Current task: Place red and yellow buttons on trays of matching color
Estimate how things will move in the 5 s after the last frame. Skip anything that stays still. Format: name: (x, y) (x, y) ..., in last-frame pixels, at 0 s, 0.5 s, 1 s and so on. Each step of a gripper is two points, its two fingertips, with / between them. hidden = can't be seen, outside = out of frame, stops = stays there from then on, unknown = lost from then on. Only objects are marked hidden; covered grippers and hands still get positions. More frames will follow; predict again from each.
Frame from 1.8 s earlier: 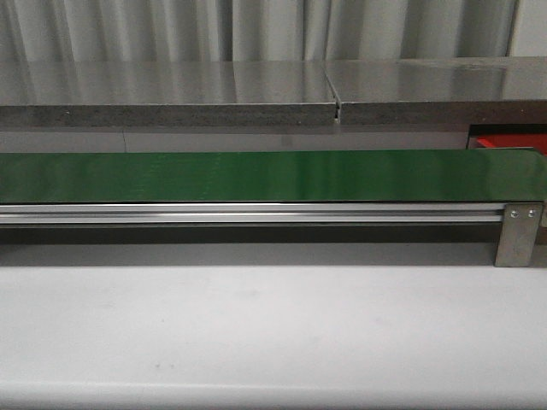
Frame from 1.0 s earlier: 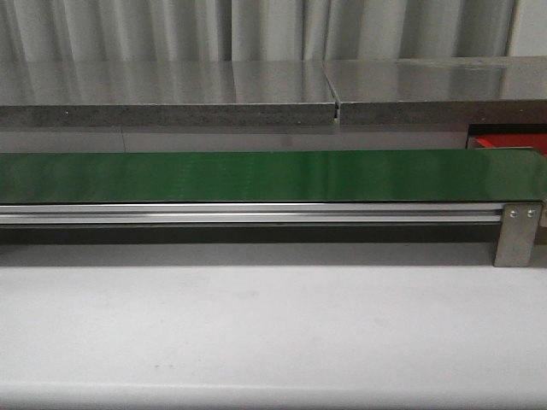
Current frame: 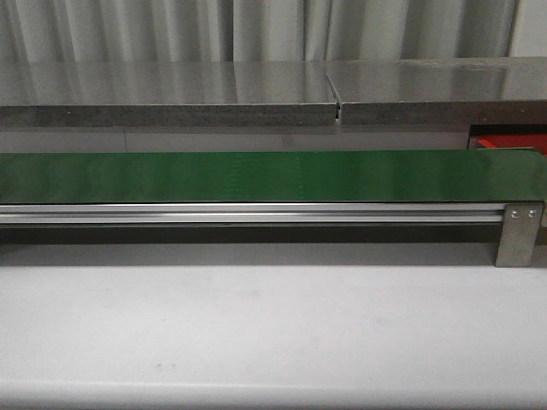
yellow push button: hidden hidden (3, 162) (11, 159) (31, 156) (56, 156) (82, 156) (108, 155) (136, 155) (165, 155) (192, 155)

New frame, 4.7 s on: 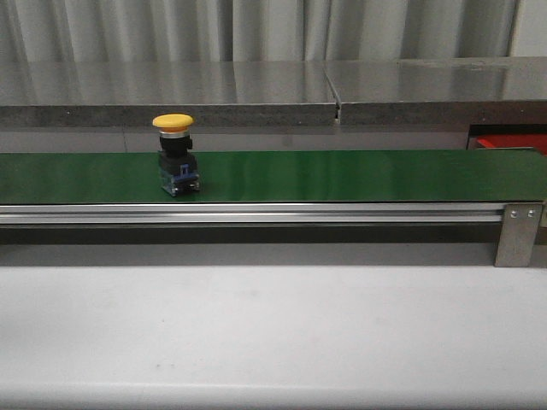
yellow push button: (176, 155) (203, 155) (230, 155) (257, 155) (283, 155) (309, 155) (339, 154) (368, 154) (393, 153) (415, 152) hidden
red push button: hidden hidden (2, 169) (9, 158) (26, 156) (51, 155) (79, 155) (108, 155) (134, 155) (160, 155) (187, 155)
robot's right gripper: outside outside outside outside outside outside outside (437, 40)/(498, 33) (393, 114)/(444, 107) (387, 138)/(415, 133) (453, 74)/(484, 71)

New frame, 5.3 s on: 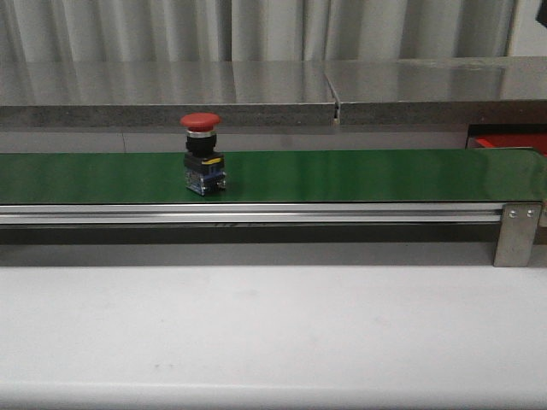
red push button: (203, 155) (231, 154) (258, 154) (285, 154) (313, 153) (341, 153) (369, 152) (394, 152) (424, 130) hidden hidden
robot's right gripper: outside outside outside outside outside (470, 91)/(513, 86) (401, 121)/(435, 114) (367, 145)/(394, 137) (396, 123)/(419, 118) (545, 84)/outside outside

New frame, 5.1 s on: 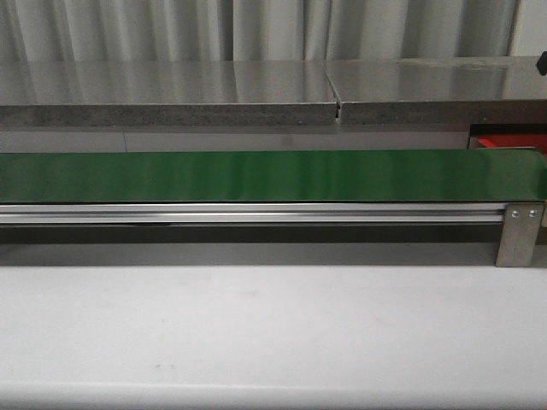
robot's right gripper: outside (534, 145)/outside (530, 126)/outside outside outside outside outside stops

